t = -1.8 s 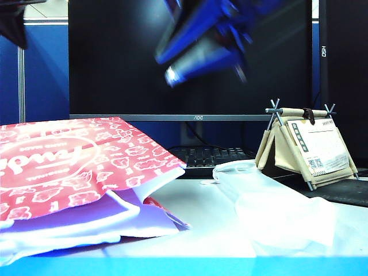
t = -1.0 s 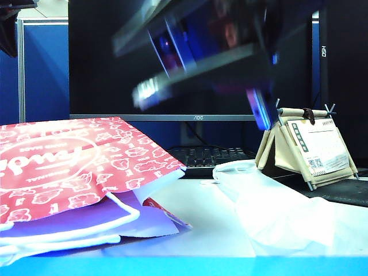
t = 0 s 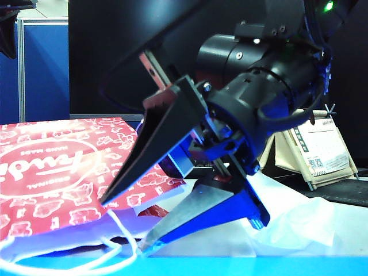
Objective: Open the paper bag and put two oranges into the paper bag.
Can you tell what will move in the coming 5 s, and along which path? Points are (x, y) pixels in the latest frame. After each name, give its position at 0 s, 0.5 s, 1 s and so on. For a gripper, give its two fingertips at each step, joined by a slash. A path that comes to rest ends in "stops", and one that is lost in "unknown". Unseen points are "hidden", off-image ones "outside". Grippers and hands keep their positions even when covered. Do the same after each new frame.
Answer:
red patterned paper bag: (69, 180) (69, 180) (69, 180) (66, 180) (60, 178) (70, 156) (125, 98) (178, 80) (161, 82) (178, 92) (175, 94)
left gripper: (11, 59)/(15, 57) (11, 59)/(15, 57) (11, 59)/(15, 57) (12, 58)/(15, 57) (12, 58)/(16, 57) (15, 57)/(18, 56) (24, 55)/(27, 53) (30, 52)/(33, 50) stops
right gripper: (102, 203)/(141, 251) (103, 209)/(141, 251) (104, 215)/(141, 252) (96, 228)/(121, 253) (93, 234)/(97, 238) (122, 148)/(126, 152) (156, 8)/(161, 11) outside outside outside outside

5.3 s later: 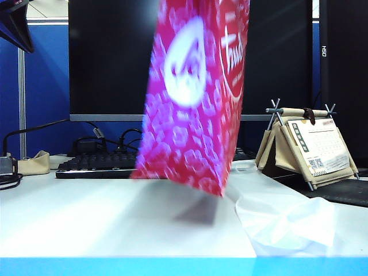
red patterned paper bag: (194, 89) (180, 110) (178, 123) stops

